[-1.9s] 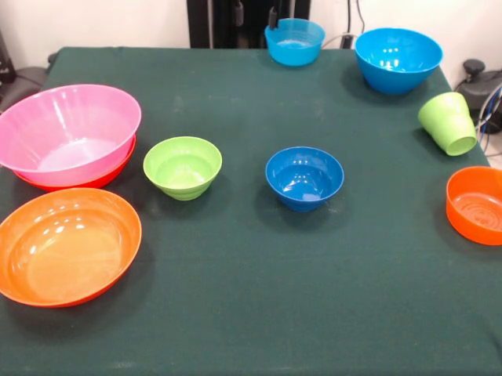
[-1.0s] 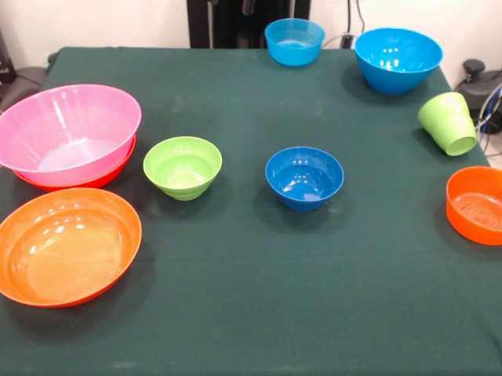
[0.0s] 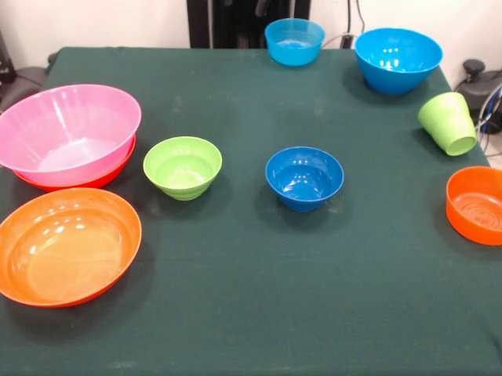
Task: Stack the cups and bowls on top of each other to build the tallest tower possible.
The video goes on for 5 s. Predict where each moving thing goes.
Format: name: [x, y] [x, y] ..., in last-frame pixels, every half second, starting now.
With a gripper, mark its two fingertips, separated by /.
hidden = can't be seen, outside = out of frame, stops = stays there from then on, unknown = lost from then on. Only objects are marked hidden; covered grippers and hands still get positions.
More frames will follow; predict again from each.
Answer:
red gripper with black fingers: [227, 3]/[260, 16] [241, 11]/[272, 25] [258, 32]/[287, 48] [263, 44]/[291, 62] [256, 44]/[285, 63] [245, 34]/[275, 52] [207, 9]/[238, 30] [231, 11]/[261, 32] [240, 14]/[272, 34] [248, 24]/[280, 44] [264, 31]/[295, 50]

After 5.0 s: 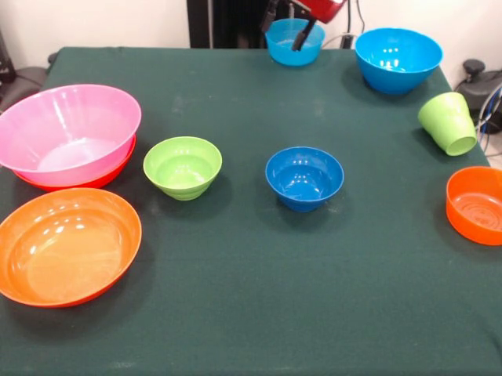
red gripper with black fingers: [264, 31]/[295, 50] [281, 40]/[313, 57] [284, 41]/[315, 60] [282, 25]/[313, 44] [289, 0]/[322, 16] outside outside [327, 23]/[366, 37] [299, 64]/[336, 75] [306, 64]/[342, 73] [321, 61]/[359, 67]

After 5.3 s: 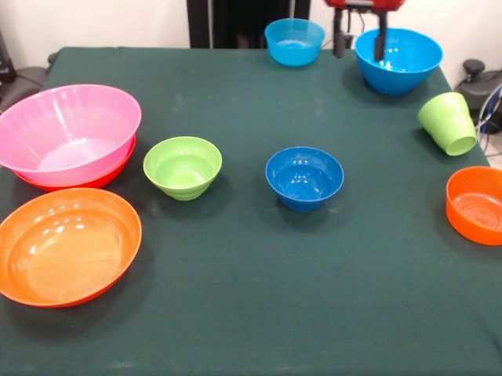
red gripper with black fingers: [339, 57]/[379, 60] [401, 37]/[446, 38] [407, 30]/[453, 30] [402, 26]/[448, 27] outside outside outside [340, 57]/[378, 63] [319, 67]/[354, 75] [313, 65]/[349, 73] [320, 35]/[358, 44]

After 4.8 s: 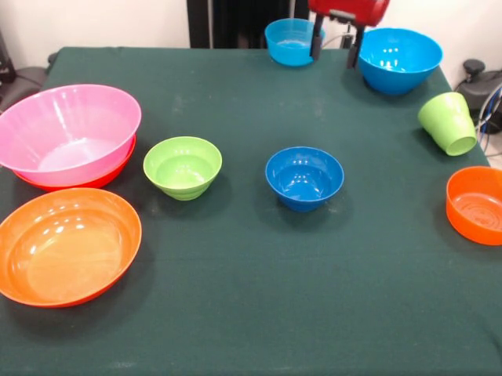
red gripper with black fingers: [314, 60]/[351, 68] [326, 11]/[366, 20] outside outside outside outside outside [300, 0]/[336, 8] [281, 16]/[316, 25] [248, 11]/[282, 23] outside

